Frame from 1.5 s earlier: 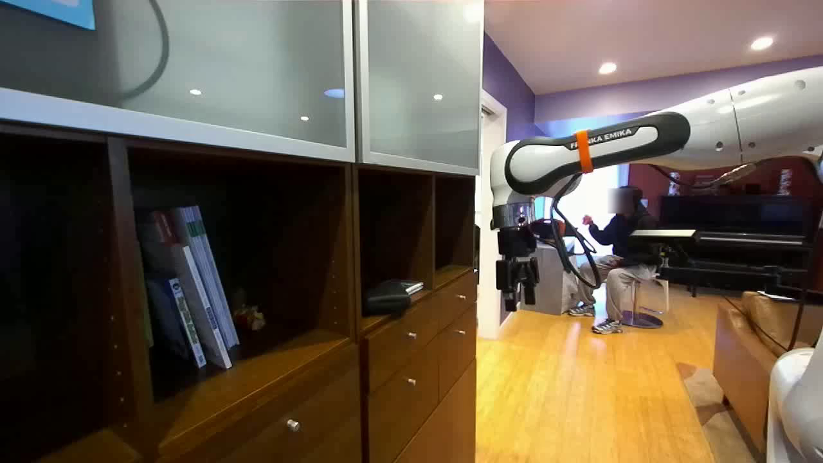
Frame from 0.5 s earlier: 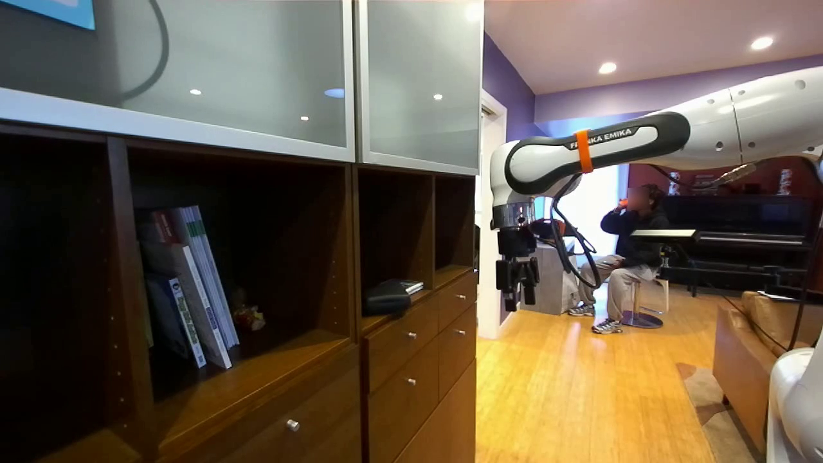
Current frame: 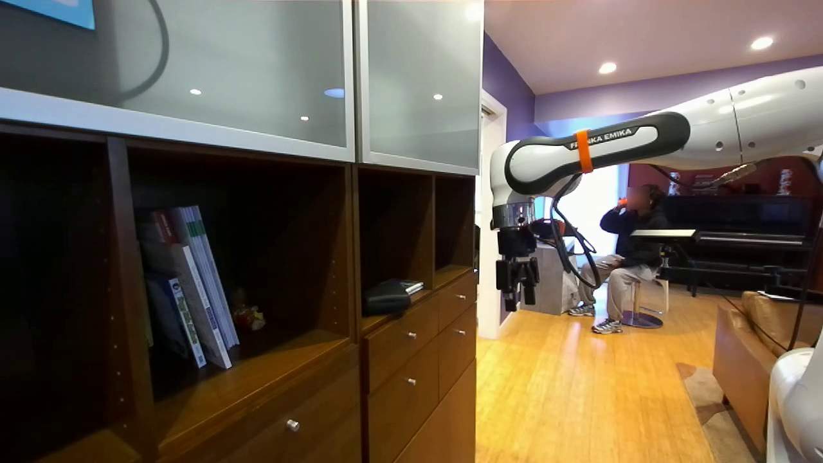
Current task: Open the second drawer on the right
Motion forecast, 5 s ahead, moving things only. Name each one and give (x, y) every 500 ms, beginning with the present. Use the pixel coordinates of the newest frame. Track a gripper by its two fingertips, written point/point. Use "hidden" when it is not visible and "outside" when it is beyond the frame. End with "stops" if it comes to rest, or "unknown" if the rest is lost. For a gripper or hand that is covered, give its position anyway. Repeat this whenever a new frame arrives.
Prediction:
gripper: (531, 304)/(512, 310) (514, 298)/(496, 304) (493, 298)/(479, 305) (500, 311)/(489, 319) (499, 311)/(489, 320) (498, 325)/(487, 333) (484, 328)/(473, 336) (476, 330)/(466, 339) (471, 332)/(464, 339) (466, 333)/(462, 337) (465, 335)/(463, 337)

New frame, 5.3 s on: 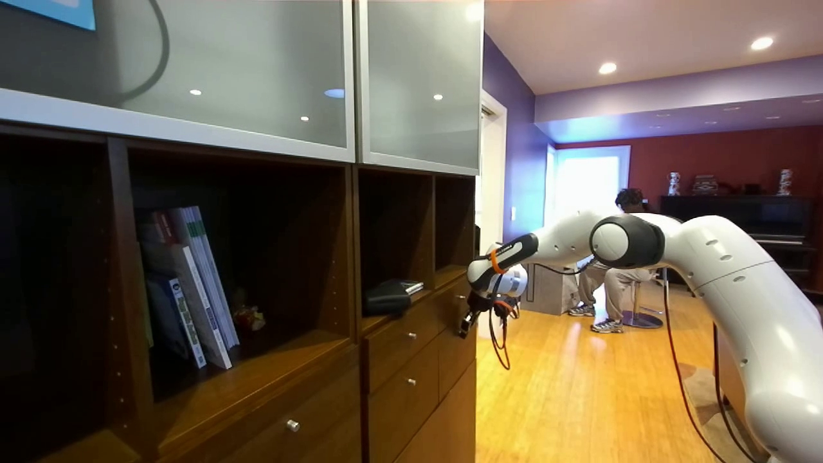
brown wooden drawer: (457, 351) (462, 353) (471, 355) (476, 356) (479, 358) (480, 358) (480, 358) (480, 358) (480, 358) stops
gripper: (465, 335)/(464, 337) (476, 337)/(474, 338) (494, 341)/(493, 342) (505, 342)/(504, 344) (517, 339)/(511, 345) (535, 315)/(526, 322) (526, 307)/(518, 313) (510, 311)/(501, 317) (505, 316)/(496, 323) (509, 316)/(502, 325) (522, 315)/(515, 325)

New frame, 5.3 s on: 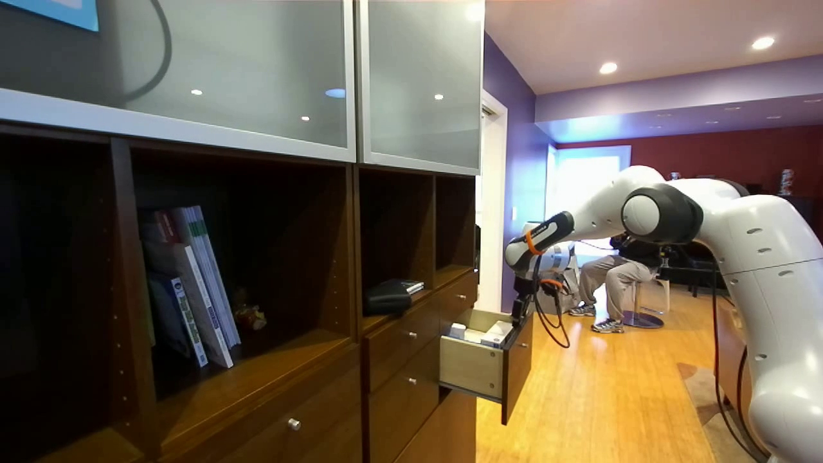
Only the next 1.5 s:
gripper: (524, 315)/(517, 326) (529, 312)/(522, 322) (530, 294)/(521, 301) (538, 283)/(525, 288)

